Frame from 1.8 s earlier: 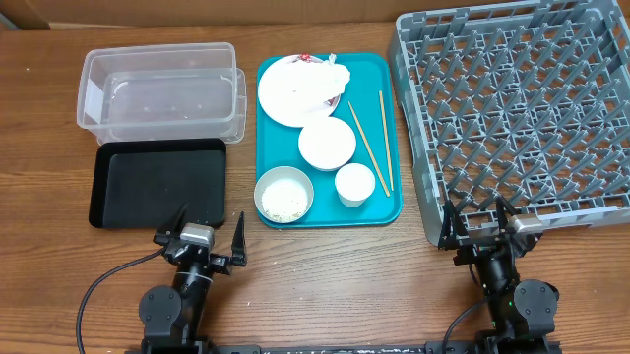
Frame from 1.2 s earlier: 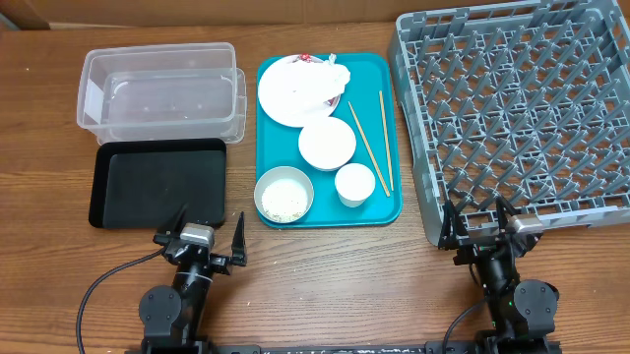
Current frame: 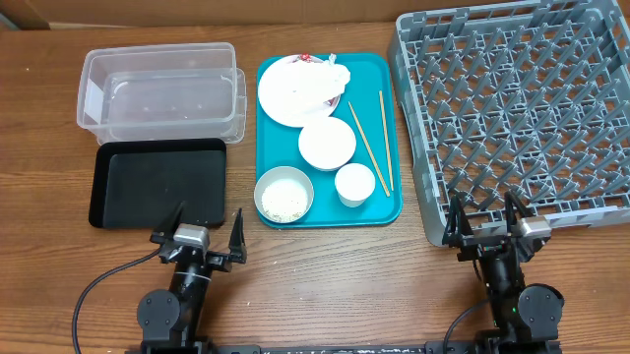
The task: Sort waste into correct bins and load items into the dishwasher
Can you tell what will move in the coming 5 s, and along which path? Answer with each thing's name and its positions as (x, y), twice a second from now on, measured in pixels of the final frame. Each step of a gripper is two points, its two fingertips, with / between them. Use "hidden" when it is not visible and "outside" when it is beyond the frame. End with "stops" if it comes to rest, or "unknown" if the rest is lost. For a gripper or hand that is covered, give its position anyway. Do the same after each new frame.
crumpled white napkin: (315, 83) (315, 83) (315, 83) (315, 83) (315, 83) (315, 84) (314, 86) (310, 87) (304, 87) (302, 71) (235, 54)
robot's left gripper: (186, 201)/(239, 210) (167, 176)/(227, 186) (168, 95)/(227, 106) (240, 18)/(289, 44) (287, 43)/(322, 69) (286, 58)/(320, 80) (291, 71)/(320, 89) (294, 79)/(316, 92) (305, 91)/(305, 91) (302, 76)/(302, 76) (233, 43)/(233, 43)
robot's right gripper: (454, 197)/(505, 192) (477, 185)/(539, 177) (477, 146)/(541, 142) (462, 136)/(521, 134) (447, 157)/(502, 156) stops

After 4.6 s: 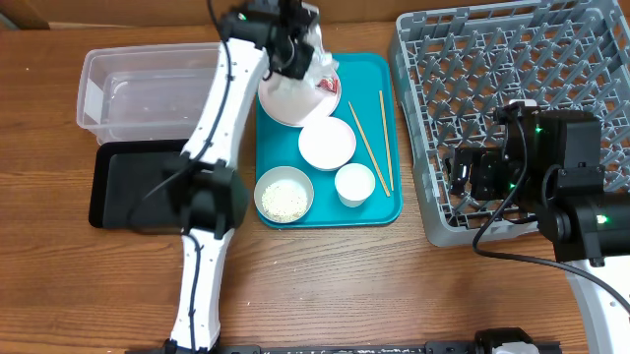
crumpled white napkin: (302, 67) (219, 51) (199, 84) (186, 102) stops
red wrapper: (309, 74) (309, 74) (309, 74) (309, 74) (309, 74) (309, 75) (308, 80) (295, 85) (241, 90) (187, 95) (155, 98)
robot's left gripper: (299, 63)/(299, 63) (214, 47)/(214, 47) (187, 73)/(208, 76) (192, 53)/(234, 57) (285, 51)/(324, 50) (294, 81)/(329, 78) (298, 89)/(313, 88) (295, 87)/(295, 87) (195, 57)/(195, 57) (149, 92)/(192, 71) (141, 63)/(195, 45)

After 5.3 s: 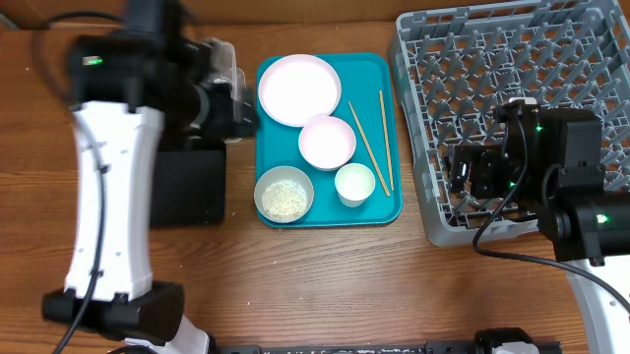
white cup: (354, 185) (354, 185) (354, 185) (358, 187) (357, 178) (352, 154) (349, 128) (349, 120) (348, 118) (359, 120) (388, 123)
robot's left gripper: (208, 133)/(262, 127) (303, 159)/(340, 167) (331, 169)/(350, 175) (340, 177)/(346, 179) (340, 182)/(340, 182) (326, 149)/(327, 149) (333, 130)/(333, 130) (333, 125)/(333, 125) (333, 125)/(333, 124) stops
robot's right gripper: (443, 157)/(497, 155) (442, 159)/(496, 158) (442, 160)/(495, 159) (441, 160)/(495, 158) (436, 160)/(488, 159) (388, 136)/(417, 138) (360, 138)/(375, 136) (349, 133)/(361, 125) (349, 127)/(361, 117) (349, 129)/(361, 119) (349, 128)/(357, 121)

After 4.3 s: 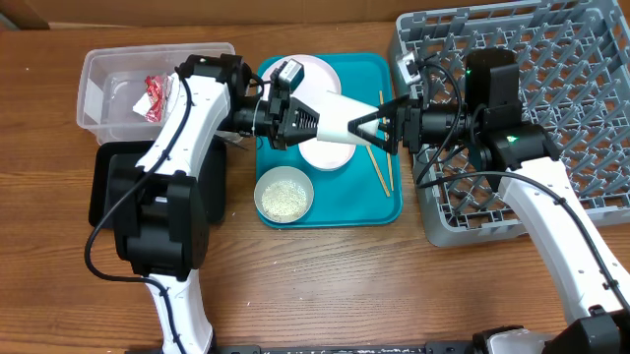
white cup: (348, 119) (377, 122) (406, 125) (446, 146) (477, 183) (472, 198) (465, 202) stops
grey bowl: (283, 195) (283, 195) (283, 195) (283, 195) (283, 195) (283, 195) (283, 195) (283, 195) (283, 196) (278, 200) (235, 170)
white rice: (283, 200) (283, 200) (283, 200) (283, 200) (283, 200) (283, 200) (283, 200) (283, 200) (283, 200) (278, 205) (235, 176)
robot's left gripper: (332, 125)/(332, 125) (331, 124)/(331, 124) (305, 120)/(305, 109) (258, 108)/(271, 105) (232, 108)/(262, 112) (231, 108)/(261, 112) (264, 138)/(291, 142) (307, 193)/(326, 197) (306, 205)/(315, 207) (302, 210)/(303, 210) (266, 172)/(266, 172)
robot's right gripper: (350, 128)/(361, 119) (350, 127)/(359, 121) (381, 116)/(390, 114) (457, 146)/(484, 157) (474, 178)/(503, 191) (464, 182)/(500, 197) (465, 129)/(516, 152) (465, 130)/(517, 152) (465, 130)/(517, 152) (465, 133)/(517, 154) (465, 135)/(517, 157)

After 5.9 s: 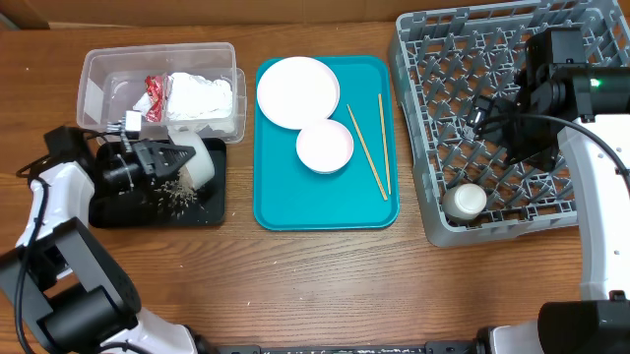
grey bowl: (191, 157) (183, 159) (173, 163) (170, 164) (171, 165) (254, 167) (286, 181) (286, 189) (289, 191) (289, 191) (294, 184)
robot's left gripper: (192, 149)/(192, 149) (164, 150)/(164, 150) (158, 151)/(158, 151) (160, 152)/(160, 152) (168, 151)/(168, 151) (260, 165)/(261, 165) (310, 191)/(310, 191) (304, 195)/(316, 199) (282, 173)/(305, 177) (206, 115)/(240, 112) (174, 117)/(226, 109)
robot's right gripper: (465, 134)/(517, 156) (465, 135)/(517, 157) (465, 137)/(517, 158) (465, 138)/(518, 159) (465, 139)/(518, 160) (465, 139)/(518, 160) (465, 138)/(518, 159) (465, 135)/(517, 155) (422, 113)/(470, 129) (319, 166)/(357, 174) (312, 187)/(334, 192)

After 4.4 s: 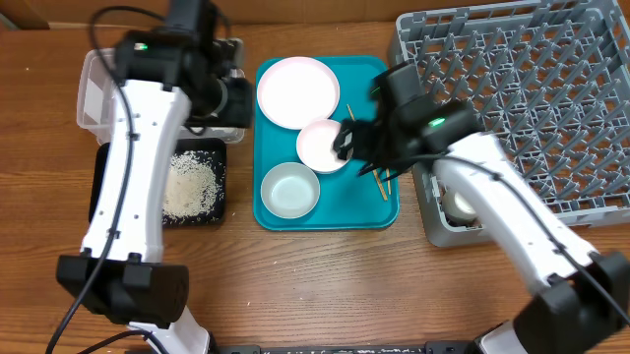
grey bowl: (289, 191) (289, 191) (311, 156) (332, 121) (396, 49) (433, 38) (459, 30) (442, 41) (431, 63) (427, 74) (427, 72)
robot's left gripper: (223, 119)/(252, 117) (175, 117)/(227, 108) stops
robot's right gripper: (333, 150)/(372, 159) (308, 185)/(335, 191) (322, 194)/(323, 195) (329, 205)/(329, 205) (449, 56)/(449, 56) (508, 17)/(509, 17) (478, 37)/(478, 37) (461, 48)/(465, 47) (410, 57)/(431, 49) (367, 66)/(407, 52) (325, 116)/(373, 109)

